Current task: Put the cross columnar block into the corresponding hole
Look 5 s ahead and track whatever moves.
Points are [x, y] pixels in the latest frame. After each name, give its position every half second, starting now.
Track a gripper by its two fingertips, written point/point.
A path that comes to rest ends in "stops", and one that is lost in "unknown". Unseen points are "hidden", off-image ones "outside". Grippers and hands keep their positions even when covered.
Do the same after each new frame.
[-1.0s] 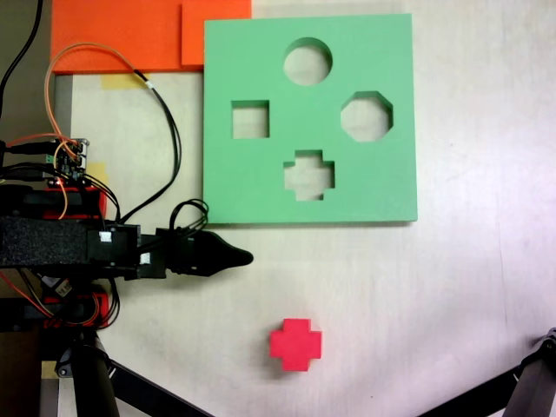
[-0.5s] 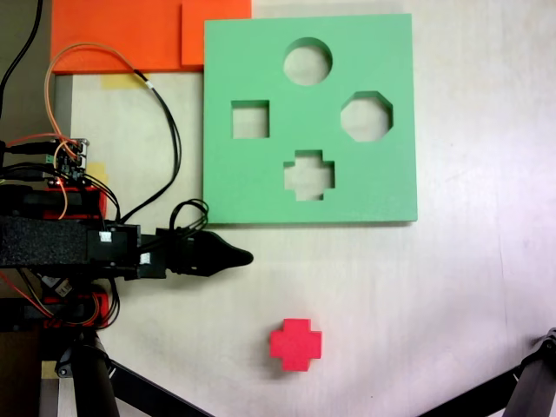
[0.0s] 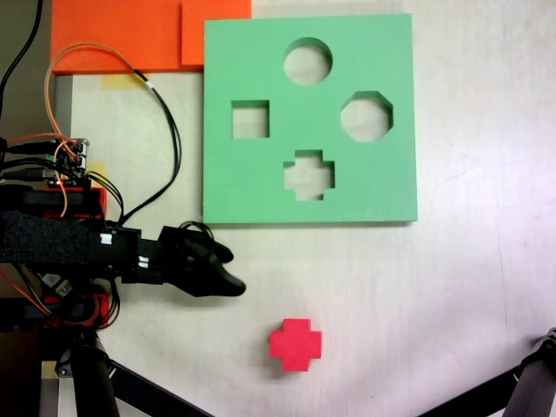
red cross-shaped block: [296, 345] [296, 345] [296, 345] [296, 345] [296, 345] [292, 348] [308, 274] [321, 192] [307, 164] stops
black robot gripper: [245, 289]/[233, 257] [240, 309]/[243, 248] [259, 358]/[271, 279] [282, 396]/[291, 311] [292, 381]/[296, 322] [289, 373]/[291, 325] [302, 297]/[303, 248] [313, 216]/[312, 165] [299, 188]/[300, 138] [298, 188]/[300, 136] [296, 196]/[301, 136]

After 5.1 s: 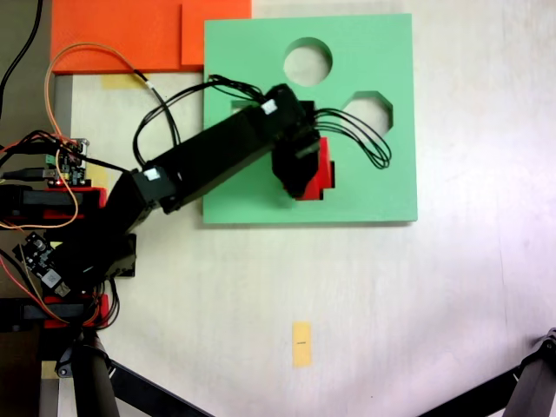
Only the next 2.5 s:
black robot gripper: [296, 197]/[301, 136] [289, 225]/[282, 173] [281, 253]/[262, 211] [285, 272]/[267, 251] [256, 253]/[251, 252] [254, 248]/[249, 248]

